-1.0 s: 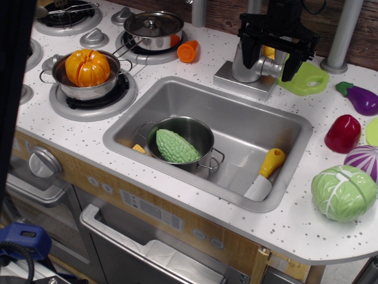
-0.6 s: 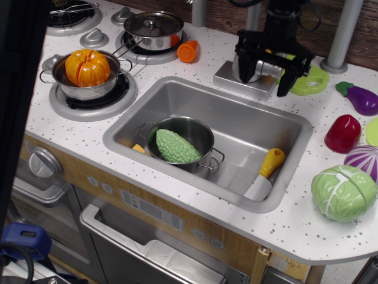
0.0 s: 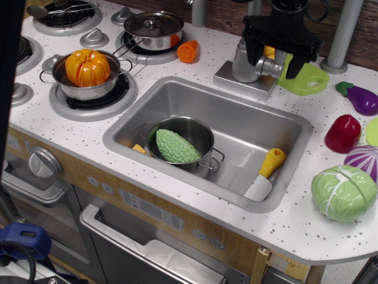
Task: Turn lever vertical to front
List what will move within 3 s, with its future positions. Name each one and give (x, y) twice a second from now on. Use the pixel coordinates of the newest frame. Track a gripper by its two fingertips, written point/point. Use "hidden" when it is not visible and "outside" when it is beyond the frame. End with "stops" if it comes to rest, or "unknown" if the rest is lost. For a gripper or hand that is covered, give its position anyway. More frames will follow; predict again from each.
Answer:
silver faucet lever: (280, 54) (280, 54) (280, 54) (279, 56) (274, 64) (272, 72) (270, 76)
black robot gripper: (252, 64)/(290, 78) (262, 44)/(299, 57) (274, 37)/(308, 49) (274, 43)/(296, 51) (265, 59)/(285, 65) (261, 71)/(281, 77) (259, 78)/(278, 83)

